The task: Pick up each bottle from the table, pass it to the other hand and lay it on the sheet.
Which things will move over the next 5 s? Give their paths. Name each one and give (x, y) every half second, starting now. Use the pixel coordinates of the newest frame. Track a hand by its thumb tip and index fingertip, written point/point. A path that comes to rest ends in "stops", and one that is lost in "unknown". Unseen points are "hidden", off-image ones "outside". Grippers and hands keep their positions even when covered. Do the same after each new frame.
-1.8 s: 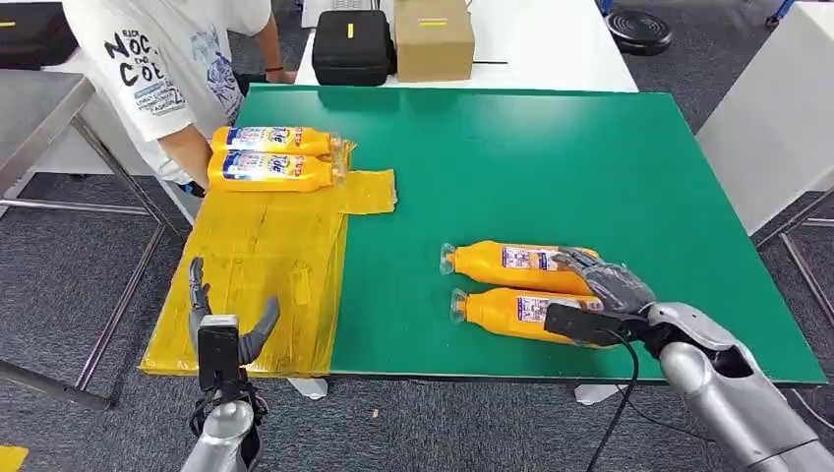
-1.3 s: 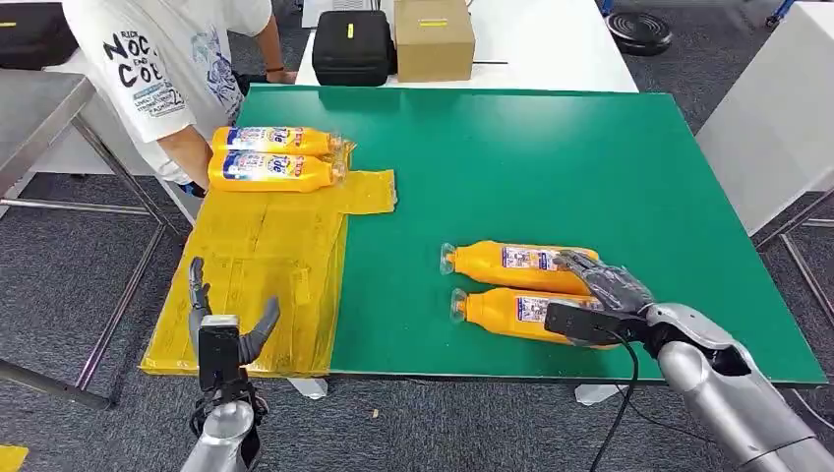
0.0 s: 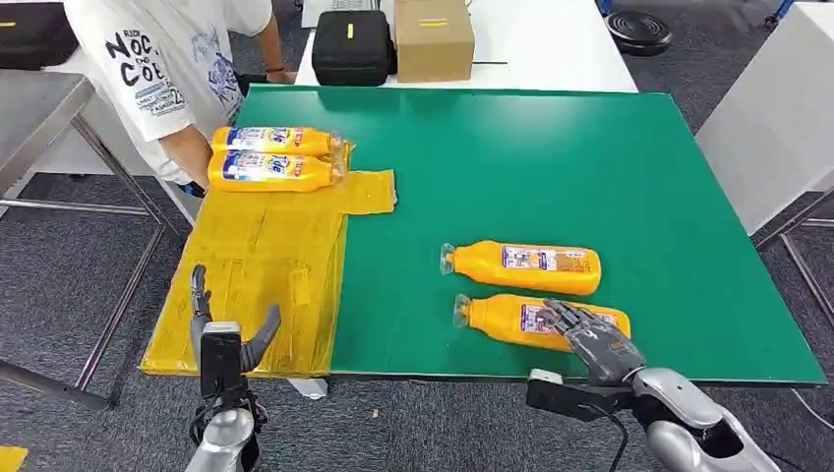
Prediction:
orange detergent bottle: (546, 322) (547, 323) (547, 325) (547, 325) (547, 323) (547, 321) (541, 309) (530, 305) (477, 305) (437, 292) (411, 286)
left robot hand: (275, 305)/(199, 266) (275, 305)/(199, 266) (275, 305)/(199, 265) (275, 304)/(199, 263) (281, 301)/(205, 260) (283, 300)/(207, 259) (283, 300)/(207, 259) (283, 300)/(207, 261) (285, 305)/(211, 264) (290, 301)/(224, 258) (296, 295)/(252, 247)
right robot hand: (545, 374)/(537, 313) (547, 365)/(542, 306) (558, 349)/(554, 291) (560, 349)/(558, 292) (575, 349)/(569, 284) (581, 347)/(573, 287) (573, 339)/(572, 287) (566, 338)/(563, 286) (522, 335)/(510, 283) (480, 330)/(473, 272) (453, 328)/(450, 269)

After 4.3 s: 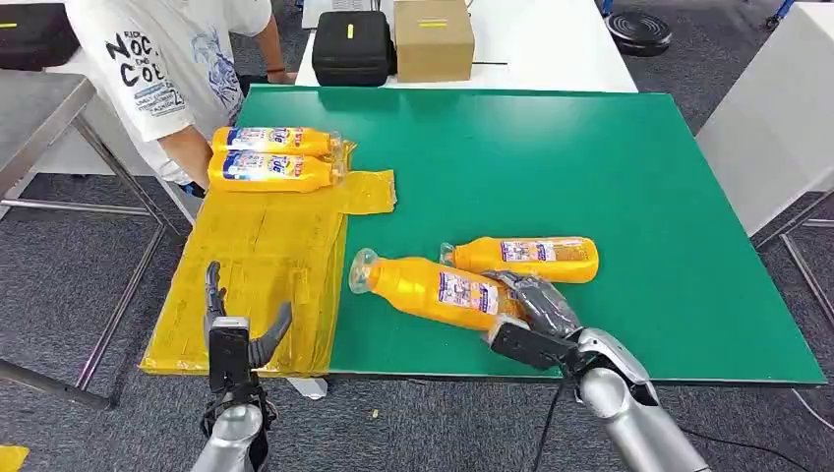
orange detergent bottle: (447, 295) (421, 289) (396, 283) (374, 283) (365, 291) (360, 296) (344, 297) (329, 298) (334, 307) stops
left robot hand: (288, 304)/(214, 262) (294, 298)/(241, 251) (300, 292)/(268, 240) (307, 289)/(286, 235) (310, 290)/(290, 238) (312, 291)/(294, 238) (319, 292)/(302, 239) (314, 293)/(295, 239) (304, 298)/(285, 246) stops
right robot hand: (491, 331)/(482, 274) (464, 329)/(459, 270) (436, 326)/(436, 267) (414, 329)/(415, 268) (406, 338)/(406, 278) (401, 341)/(402, 283) (387, 340)/(387, 282) (375, 340)/(375, 282) (382, 348)/(379, 290) stops

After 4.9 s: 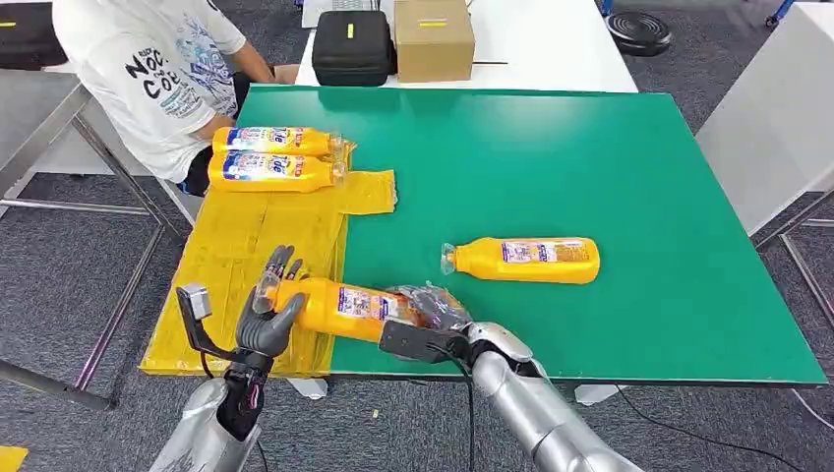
orange detergent bottle: (341, 309) (331, 304) (332, 308) (332, 313) (317, 293) (301, 273) (277, 258) (248, 246) (231, 247) (232, 258) (239, 281)
left robot hand: (302, 295)/(281, 245) (304, 283)/(288, 229) (309, 287)/(290, 248) (314, 292)/(292, 266) (296, 269)/(271, 249) (278, 245)/(251, 231) (257, 230)/(226, 219) (235, 219)/(198, 211) (239, 237)/(222, 223) (262, 273)/(282, 246) (278, 300)/(306, 270)
right robot hand: (390, 349)/(387, 288) (375, 340)/(373, 284) (375, 349)/(368, 282) (375, 359)/(364, 279) (373, 335)/(359, 261) (370, 311)/(354, 243) (389, 287)/(374, 220) (422, 263)/(410, 194) (439, 269)/(430, 204) (460, 284)/(453, 220) (471, 283)/(463, 216)

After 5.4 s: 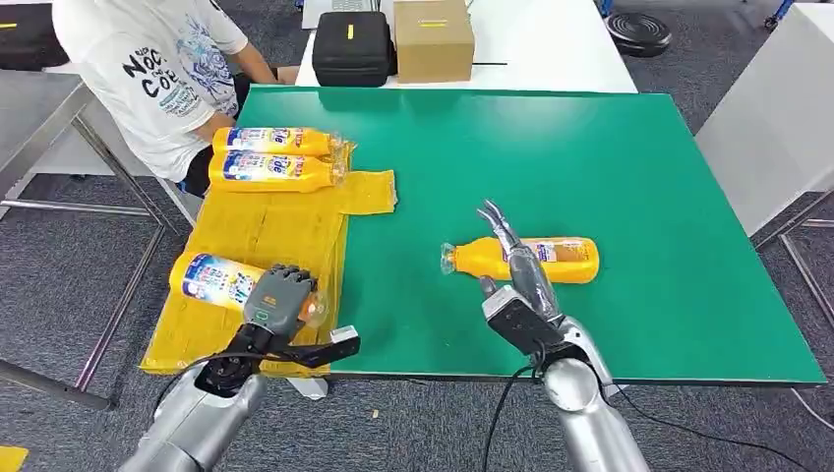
orange detergent bottle: (244, 287) (240, 287) (240, 291) (243, 288) (244, 287) (244, 288) (245, 280) (253, 241) (261, 202) stops
left robot hand: (283, 310)/(311, 279) (281, 310)/(310, 279) (283, 310)/(313, 279) (300, 318)/(323, 259) (309, 323)/(328, 254) (311, 326)/(330, 261) (312, 324)/(325, 261) (311, 304)/(297, 235) (309, 283)/(268, 210) (250, 272)/(165, 226) (263, 276)/(184, 230)
right robot hand: (483, 280)/(477, 210) (487, 286)/(480, 216) (487, 295)/(480, 226) (490, 297)/(481, 228) (494, 300)/(485, 231) (497, 303)/(490, 234) (500, 305)/(494, 236) (495, 306)/(497, 238) (491, 306)/(499, 240) (527, 273)/(529, 210) (539, 281)/(532, 214)
human hand: outside outside outside outside outside outside (213, 245)/(197, 269) (213, 205)/(208, 231) (214, 164)/(218, 193) (392, 205)/(408, 219) (448, 260)/(459, 275)

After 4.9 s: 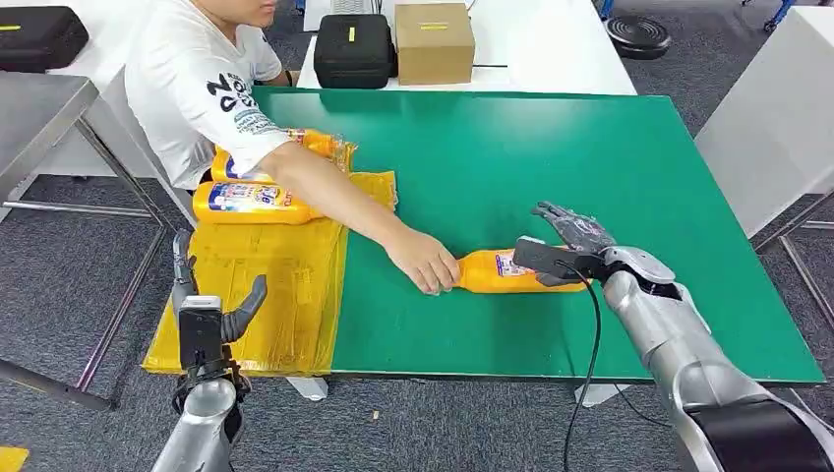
orange detergent bottle: (519, 270) (511, 272) (511, 269) (512, 271) (517, 280) (519, 279) (510, 273) (494, 259) (478, 244) (449, 243) (432, 250)
left robot hand: (262, 276)/(182, 231) (268, 272)/(189, 227) (270, 272)/(193, 226) (270, 270)/(193, 224) (269, 269)/(194, 225) (268, 271)/(192, 227) (269, 277)/(192, 232) (270, 278)/(197, 234) (271, 280)/(201, 236) (299, 293)/(264, 236) (311, 300)/(288, 235)
right robot hand: (540, 278)/(533, 210) (538, 293)/(526, 229) (530, 298)/(518, 233) (526, 303)/(511, 238) (535, 309)/(519, 248) (535, 305)/(527, 253) (523, 303)/(521, 249) (508, 293)/(511, 237) (492, 282)/(502, 225) (468, 282)/(475, 222) (452, 287)/(456, 227)
human hand: (450, 262)/(459, 278) (440, 253)/(459, 265) (318, 86)/(331, 76) (224, 10)/(229, 3) outside outside outside outside outside outside outside

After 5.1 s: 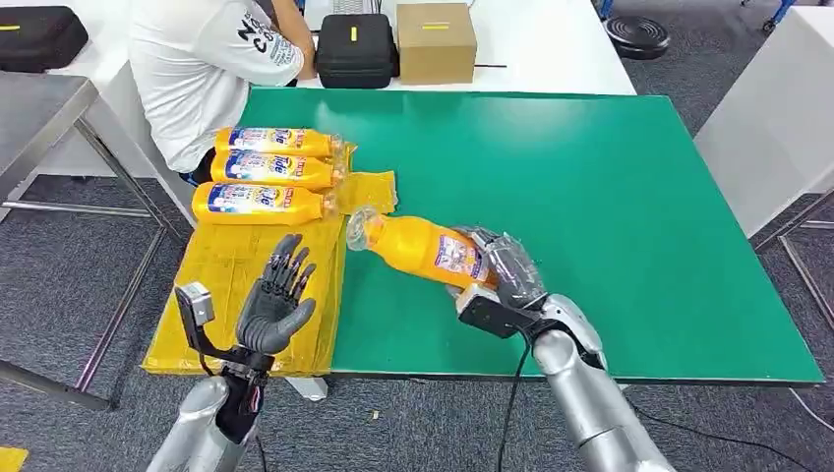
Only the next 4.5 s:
orange detergent bottle: (429, 252) (369, 279) (353, 292) (356, 289) (342, 281) (333, 281) stops
left robot hand: (313, 301)/(291, 235) (309, 296)/(289, 226) (318, 295)/(302, 219) (315, 291)/(300, 216) (325, 296)/(310, 219) (322, 292)/(306, 217) (314, 280)/(294, 212) (316, 271)/(295, 219) (318, 267)/(295, 237) (319, 269)/(293, 240)
right robot hand: (450, 288)/(452, 228) (404, 317)/(391, 253) (387, 329)/(377, 267) (388, 326)/(377, 263) (376, 319)/(368, 256) (366, 319)/(360, 257) (363, 326)/(358, 266) (364, 326)/(357, 266) stops

